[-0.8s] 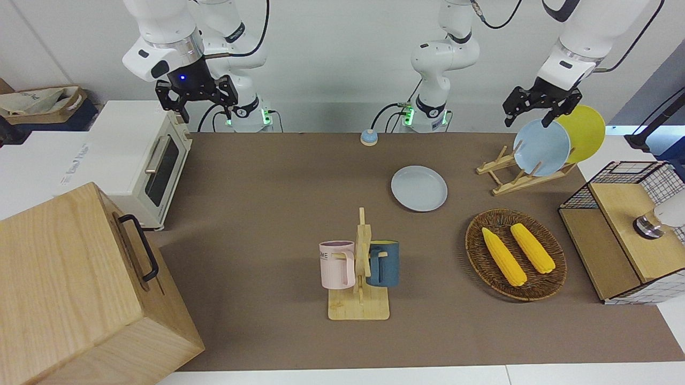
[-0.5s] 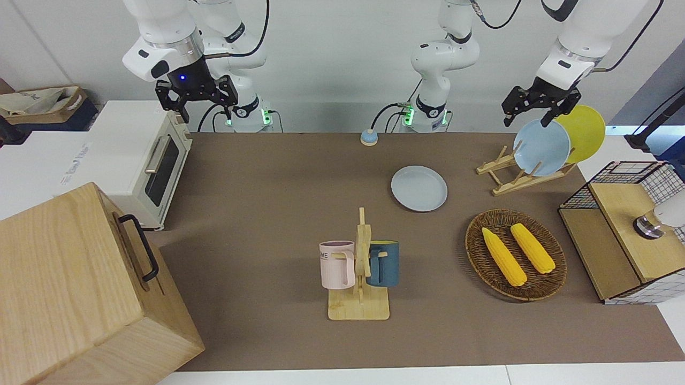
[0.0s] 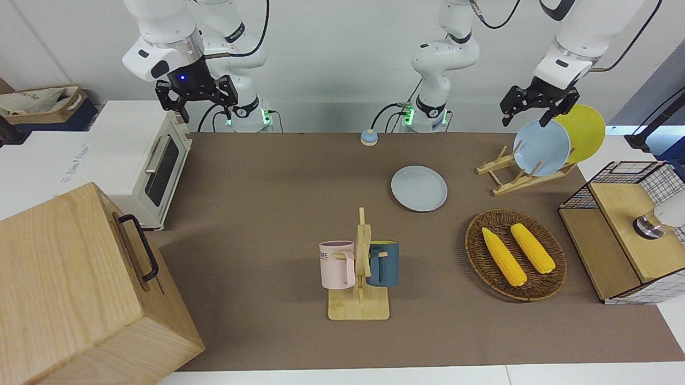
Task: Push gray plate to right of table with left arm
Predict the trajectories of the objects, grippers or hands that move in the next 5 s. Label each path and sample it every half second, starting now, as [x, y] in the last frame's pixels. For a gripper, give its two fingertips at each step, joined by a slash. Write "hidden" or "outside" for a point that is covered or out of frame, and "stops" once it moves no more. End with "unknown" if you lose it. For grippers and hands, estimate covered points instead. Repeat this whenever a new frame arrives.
gray plate: [418, 188] [418, 188] [418, 188] [418, 188] [418, 188] [418, 188] [418, 188] [417, 188] [411, 188] [396, 187] [377, 186]
robot's left gripper: [506, 124]/[540, 124] [504, 122]/[538, 123] [492, 127]/[525, 129] [468, 141]/[498, 141] [449, 161]/[478, 161] [438, 175]/[464, 176] [432, 187]/[457, 188] [436, 189]/[447, 189] [440, 189]/[441, 189] [429, 188]/[430, 188] [401, 184]/[402, 184]

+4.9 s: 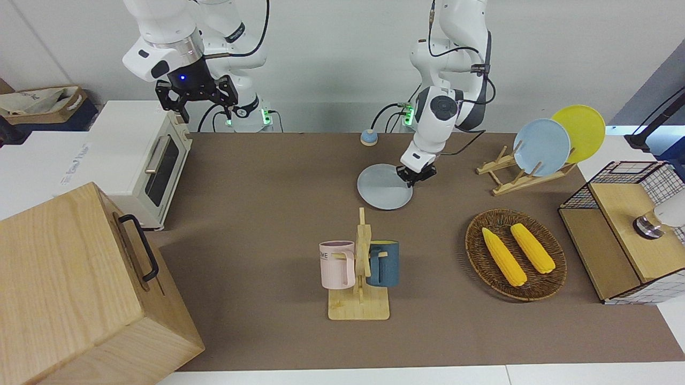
gray plate: [384, 186] [358, 185] [332, 184] [310, 185] [300, 185] stops
robot's left gripper: [408, 185]/[409, 185] [380, 181]/[381, 181] [357, 181]/[358, 181] [334, 182]/[335, 182] [323, 182]/[324, 182] [316, 183]/[327, 182] [325, 180]/[351, 178] [350, 169]/[377, 168] [390, 155]/[419, 155] [440, 150]/[471, 151] [477, 142]/[512, 145]

